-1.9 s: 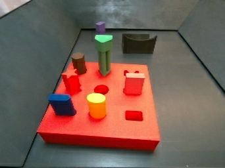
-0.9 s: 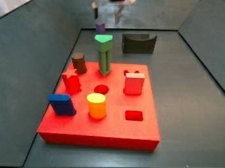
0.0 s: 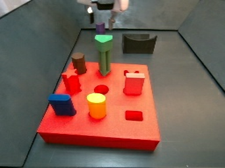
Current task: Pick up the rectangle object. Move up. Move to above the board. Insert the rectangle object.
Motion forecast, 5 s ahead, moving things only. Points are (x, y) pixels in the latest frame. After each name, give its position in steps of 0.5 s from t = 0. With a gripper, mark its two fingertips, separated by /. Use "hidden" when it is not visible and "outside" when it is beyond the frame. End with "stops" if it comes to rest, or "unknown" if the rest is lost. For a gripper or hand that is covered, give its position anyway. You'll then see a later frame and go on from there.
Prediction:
purple rectangular block: (101, 34) (101, 34) (100, 34) (98, 34) (98, 33) (97, 26) (96, 22) hidden hidden hidden hidden
gripper: (111, 29)/(94, 24) (108, 30)/(91, 25) (104, 33)/(94, 30) (102, 33)/(95, 30) (101, 33)/(94, 31) (101, 29)/(94, 27) (99, 16)/(91, 14) outside outside outside outside

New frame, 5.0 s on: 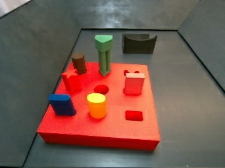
purple rectangular block: hidden hidden hidden (108, 5) (105, 11) (102, 12) (99, 13) (97, 28) (97, 36) (110, 52) (125, 53)
gripper: outside outside outside outside outside outside outside (108, 20)/(90, 13) (103, 38)/(93, 29) (116, 54)/(109, 43) (128, 54)/(121, 43)

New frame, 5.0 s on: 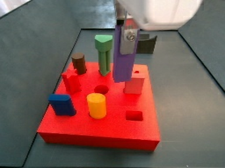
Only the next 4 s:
purple rectangular block: (125, 53) (129, 72) (138, 86) (148, 91) (147, 94) (143, 95) (140, 97) (142, 101) (143, 104)
gripper: (128, 54)/(121, 43) (124, 66)/(122, 53) (144, 92)/(140, 76) (155, 97)/(150, 82) (151, 99)/(147, 83) (145, 100)/(141, 85) (142, 102)/(139, 87) (142, 103)/(139, 88) (145, 112)/(142, 97)

